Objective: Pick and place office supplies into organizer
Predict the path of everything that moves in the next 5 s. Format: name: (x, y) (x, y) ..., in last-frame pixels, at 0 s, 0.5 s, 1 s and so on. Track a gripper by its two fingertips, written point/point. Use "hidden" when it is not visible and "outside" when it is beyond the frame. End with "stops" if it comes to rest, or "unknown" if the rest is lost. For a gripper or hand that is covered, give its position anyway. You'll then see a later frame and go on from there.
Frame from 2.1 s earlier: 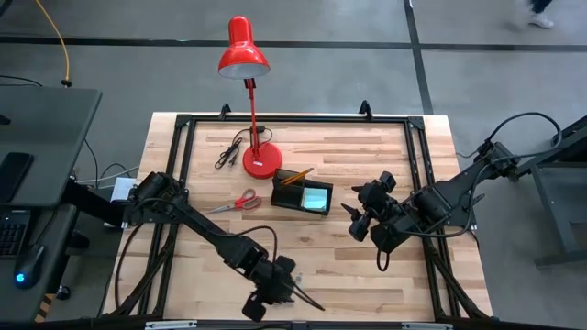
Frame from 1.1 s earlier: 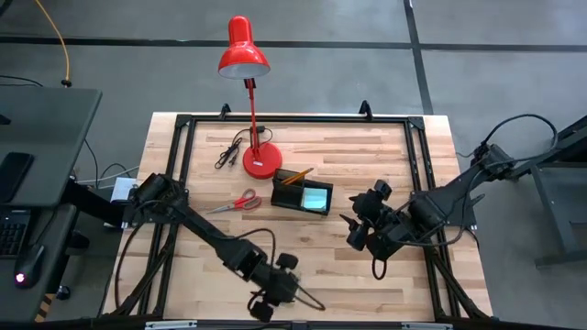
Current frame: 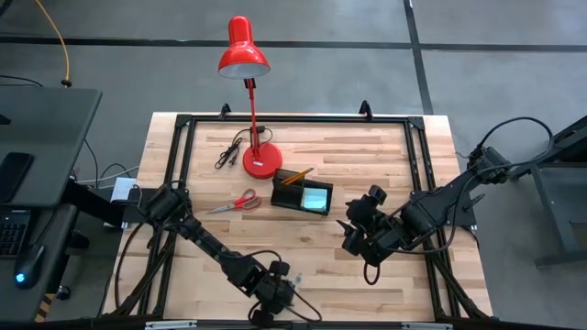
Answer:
black pen: hidden hidden hidden hidden hidden hidden hidden (327, 239) (329, 230) (332, 222) (335, 222)
robot's left gripper: (284, 297)/(282, 305) (283, 300)/(282, 304) (283, 296)/(283, 297) (289, 287)/(289, 288) (310, 288)/(310, 289) (342, 300)/(342, 301) (328, 261)/(328, 262) (336, 223)/(336, 224) (338, 218)/(338, 219) (336, 210)/(336, 211) (334, 208)/(334, 208)
robot's right gripper: (337, 220)/(345, 205) (339, 221)/(346, 205) (339, 219)/(346, 204) (338, 218)/(346, 203) (348, 229)/(356, 214) (373, 245)/(381, 230) (371, 239)/(378, 225) (357, 225)/(365, 216) (350, 223)/(358, 211) (343, 207)/(349, 198) (334, 204)/(340, 194)

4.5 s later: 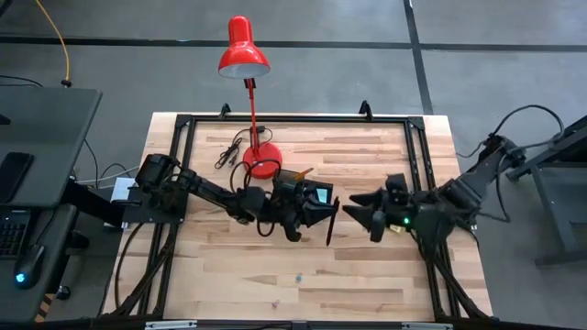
black pen: (332, 222) (335, 222) (338, 223) (338, 224) (343, 221) (354, 211) (333, 199) (304, 182) (302, 180) stops
robot's left gripper: (336, 210)/(336, 211) (334, 208)/(334, 208) (334, 208)/(334, 208) (334, 211)/(334, 211) (334, 214)/(334, 215) (308, 219)/(308, 219) (281, 200)/(281, 200) (232, 175)/(232, 175) (222, 171)/(222, 171) (226, 173)/(226, 173) (230, 175)/(229, 175)
robot's right gripper: (343, 207)/(349, 198) (334, 204)/(340, 194) (325, 209)/(332, 199) (324, 203)/(327, 199) (326, 202)/(327, 202) (342, 190)/(343, 189) (308, 200)/(308, 199) (298, 168)/(299, 168) (294, 152)/(294, 152) (294, 152)/(295, 152) (290, 160)/(290, 160)

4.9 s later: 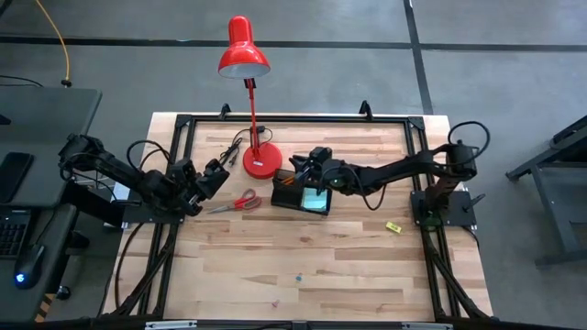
robot's left gripper: (228, 174)/(228, 174) (231, 176)/(231, 176) (231, 179)/(231, 179) (251, 209)/(251, 209) (255, 214)/(254, 217) (248, 197)/(249, 204) (254, 205)/(256, 214) (254, 203)/(257, 212) (251, 201)/(253, 210) (251, 203)/(253, 211) (253, 205)/(255, 213)
robot's right gripper: (291, 159)/(291, 159) (288, 165)/(291, 162) (281, 165)/(284, 162) (280, 167)/(282, 163) (308, 163)/(309, 158) (317, 167)/(319, 162) (319, 177)/(320, 171) stops

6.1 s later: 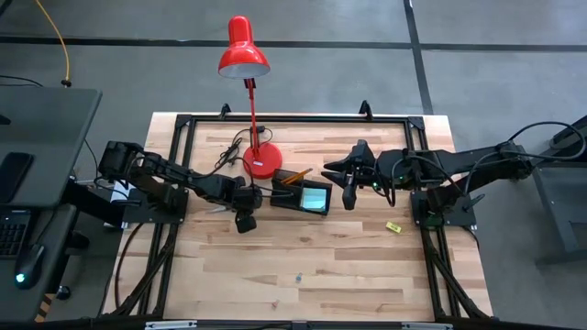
red-handled scissors: (237, 203) hidden (262, 177) (268, 176) (274, 178) (275, 180) (275, 181) (275, 181) (275, 181) (278, 183) (278, 173)
black desk organizer: (302, 193) (302, 193) (302, 193) (302, 193) (302, 193) (302, 193) (302, 193) (302, 193) (302, 193) (307, 198) (311, 202)
robot's left gripper: (250, 210)/(250, 211) (247, 209)/(247, 209) (256, 188)/(256, 188) (259, 176)/(259, 176) (252, 187)/(253, 188) (255, 200)/(258, 208) (253, 188)/(257, 195) (258, 190)/(261, 196) (260, 190)/(263, 196) stops

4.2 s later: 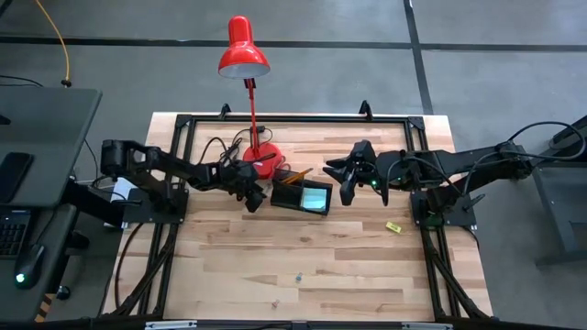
red-handled scissors: (275, 181) (280, 184) (277, 166) (269, 148) (266, 154) (264, 159) (263, 163) (271, 159) (280, 153) (296, 165) (303, 172)
black desk organizer: (302, 193) (311, 202) stops
robot's left gripper: (262, 192)/(266, 198) (265, 196)/(265, 196) (264, 183)/(264, 183) (260, 169)/(260, 169) (259, 175)/(259, 175) (256, 185)/(256, 185) (256, 189)/(256, 189) (256, 190)/(256, 190) (256, 198)/(255, 202) (254, 184)/(253, 188) (241, 172)/(238, 176)
robot's right gripper: (322, 169)/(325, 164) (324, 166)/(327, 162) (325, 161)/(328, 157) (320, 161)/(324, 156) (307, 162)/(313, 153) (292, 159)/(297, 149) (273, 159)/(278, 149) (271, 156)/(271, 156) (287, 149)/(287, 149) (303, 157)/(303, 157) (307, 163)/(307, 163)

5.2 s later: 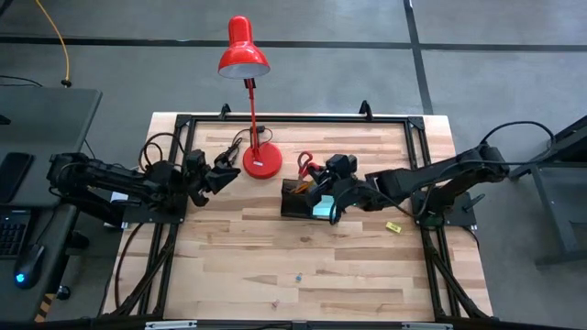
red-handled scissors: (305, 174) (310, 178) (305, 184) stops
robot's right gripper: (308, 167)/(308, 167) (314, 172)/(314, 172) (308, 181)/(308, 181) (303, 188)/(304, 187) (302, 184)/(309, 178) (307, 168)/(317, 160) (311, 187)/(316, 179) (354, 242)/(359, 234) (375, 256)/(379, 251) (388, 241)/(395, 233) (385, 231)/(394, 220)

